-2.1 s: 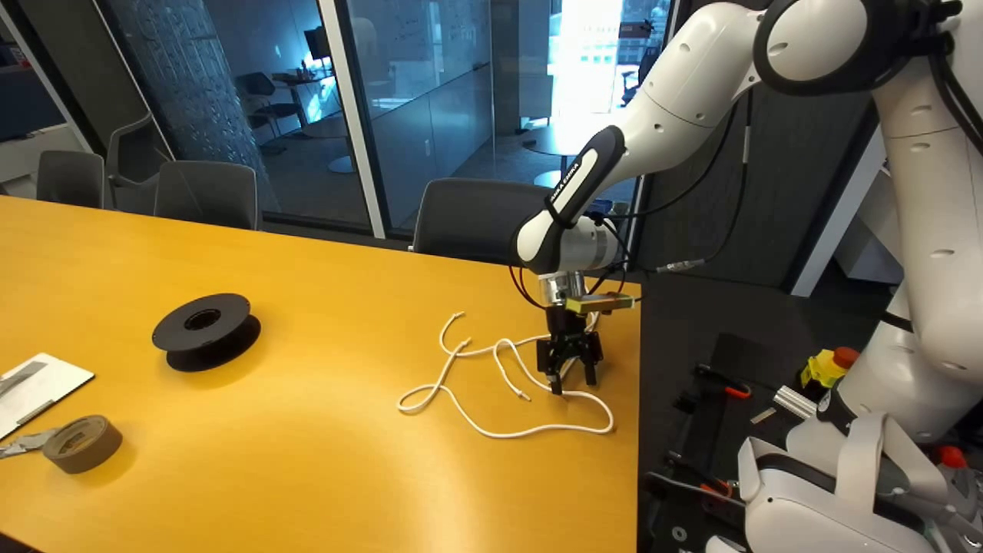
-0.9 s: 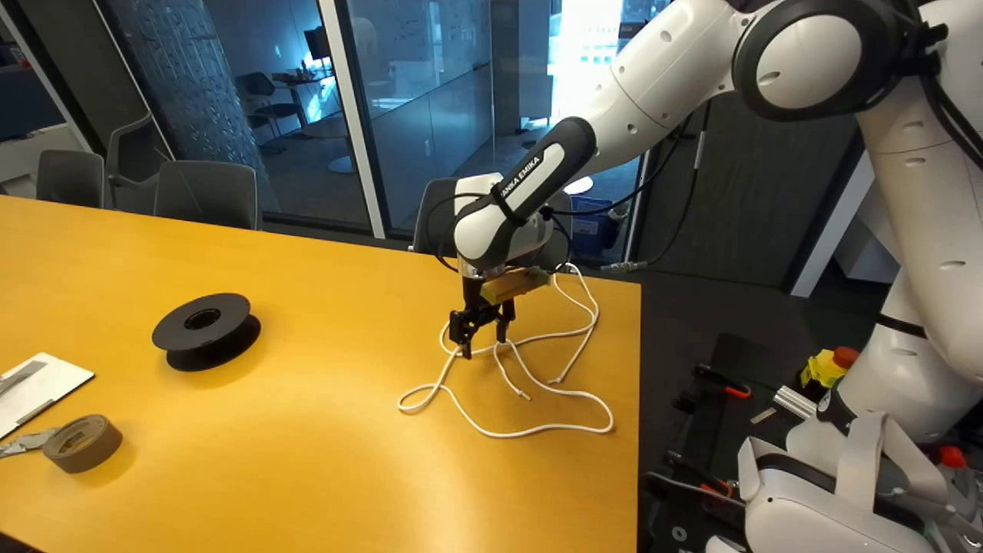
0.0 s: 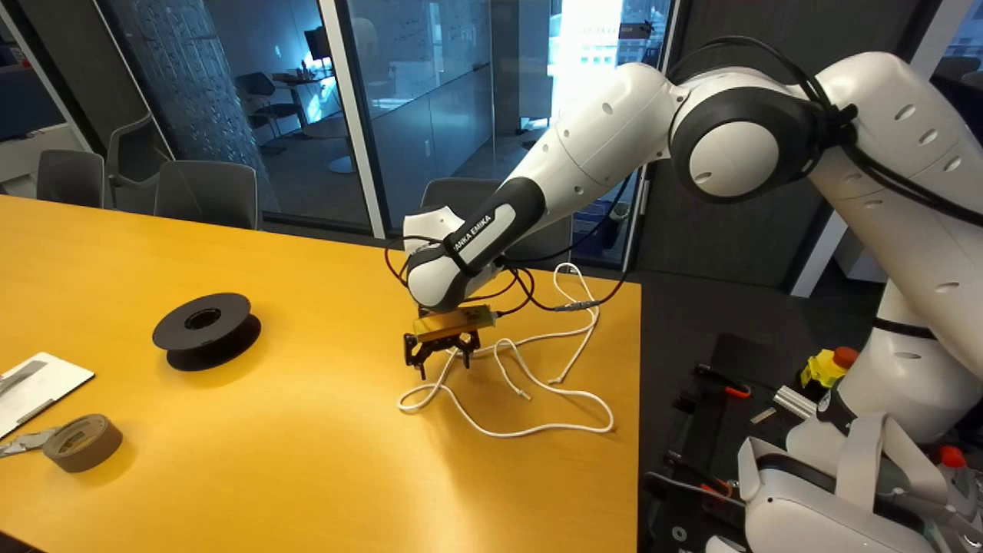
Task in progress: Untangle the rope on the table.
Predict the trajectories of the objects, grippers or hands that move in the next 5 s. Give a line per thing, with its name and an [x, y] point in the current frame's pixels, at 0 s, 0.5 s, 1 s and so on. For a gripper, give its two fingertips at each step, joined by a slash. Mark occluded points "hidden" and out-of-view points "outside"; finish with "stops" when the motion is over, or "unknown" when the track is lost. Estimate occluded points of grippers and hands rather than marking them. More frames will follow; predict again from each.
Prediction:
gripper: [467, 367]/[427, 378] [478, 350]/[439, 357] [478, 352]/[438, 356] [465, 361]/[426, 358] [467, 367]/[429, 363] [466, 366]/[428, 362] [456, 364]/[436, 362] [450, 361]/[448, 361] [459, 360]/[457, 361] [463, 366]/[461, 366] [494, 407]/[492, 406]

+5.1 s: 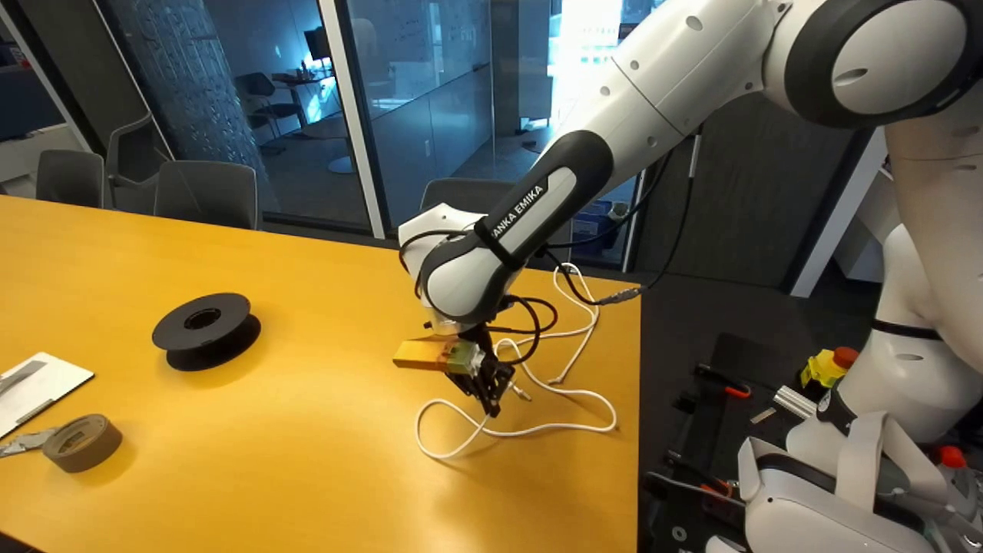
white rope: [516, 407] [519, 418] [522, 423] stops
gripper: [497, 412]/[494, 411] [524, 446]/[522, 445] [556, 469]/[553, 468] [570, 470]/[568, 469] [580, 470]/[562, 461] [597, 399]/[553, 392] [590, 337]/[546, 338] [597, 313]/[556, 313] [603, 312]/[566, 308] [618, 305]/[582, 302] [626, 300]/[591, 301]

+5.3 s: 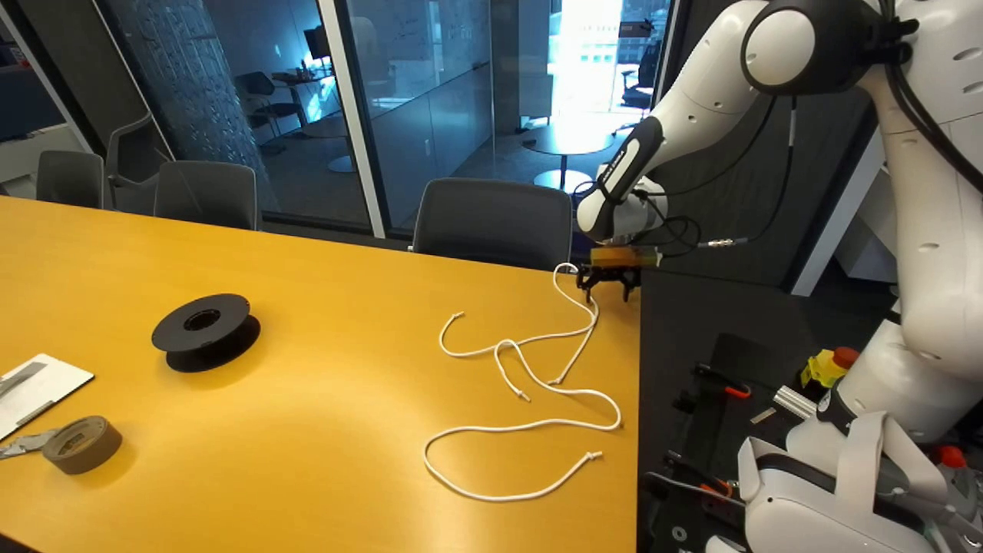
white rope: [536, 324] [536, 324] [536, 324] [538, 324] [539, 324] [535, 324] [526, 323] [517, 326] [511, 333] stops
gripper: [625, 300]/[591, 302] [623, 297]/[589, 300] [622, 296]/[589, 299] [609, 295]/[595, 296] [601, 296]/[600, 296] [592, 290]/[590, 290] [563, 276]/[561, 276] [528, 284]/[526, 284] [503, 315]/[502, 316] [493, 330]/[492, 330] [494, 329]/[492, 330]

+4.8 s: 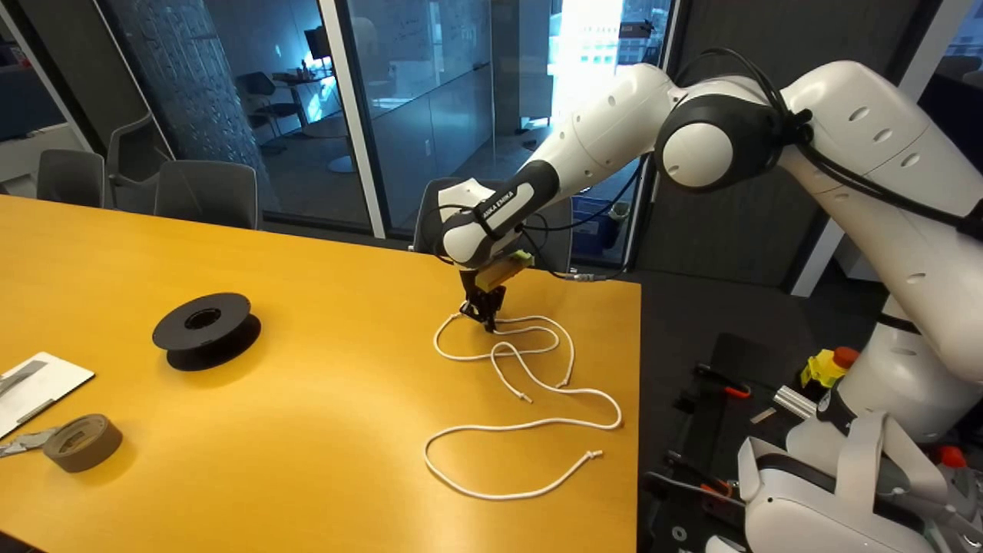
white rope: [508, 336] [511, 333] [513, 329] stops
gripper: [493, 329]/[492, 330] [498, 323]/[497, 324] [515, 306]/[514, 307] [534, 287]/[533, 288] [539, 278]/[538, 278] [533, 282]/[532, 282] [531, 282]/[530, 283] [524, 287]/[524, 288] [516, 300]/[515, 301] [517, 301]/[505, 318] [511, 283]/[491, 309]

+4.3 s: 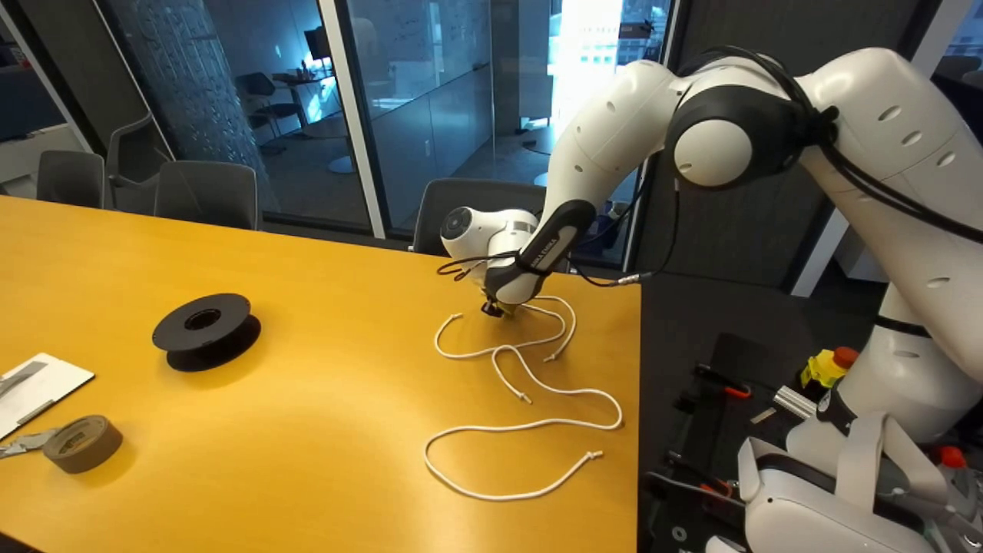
gripper: [517, 300]/[510, 312] [512, 292]/[494, 318] [514, 265]/[493, 290] [523, 249]/[501, 273] [532, 247]/[509, 268] [528, 261]/[505, 280] [520, 266]/[498, 283] [513, 274]/[492, 291] [510, 287]/[493, 303] [512, 299]/[499, 315] [521, 308]/[513, 322]

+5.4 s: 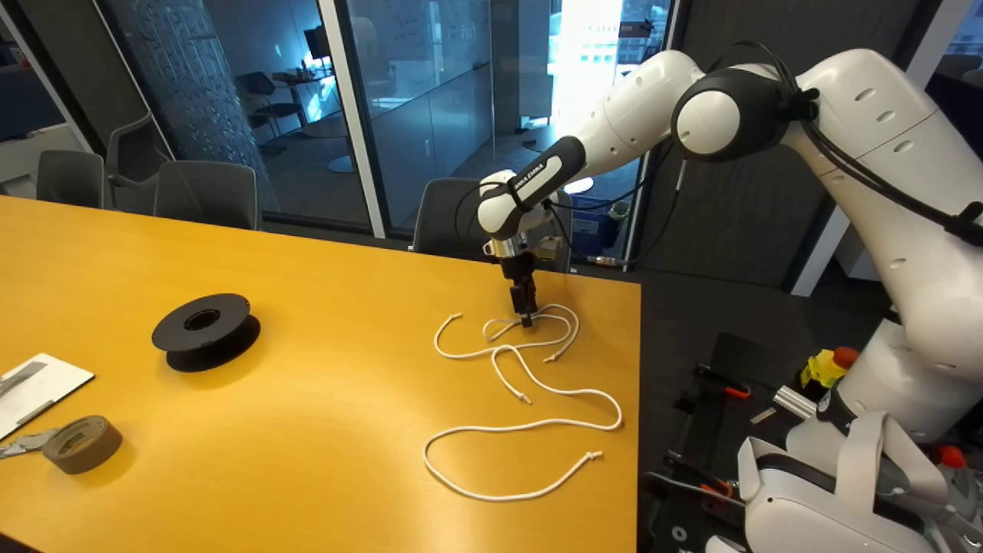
gripper: [536, 313]/[531, 326] [541, 309]/[537, 323] [542, 267]/[532, 285] [562, 260]/[552, 281] [590, 253]/[581, 279] [615, 258]/[609, 288] [616, 278]/[613, 310] [611, 289]/[610, 323] [629, 271]/[621, 307] [694, 223]/[678, 253] [736, 218]/[723, 244]

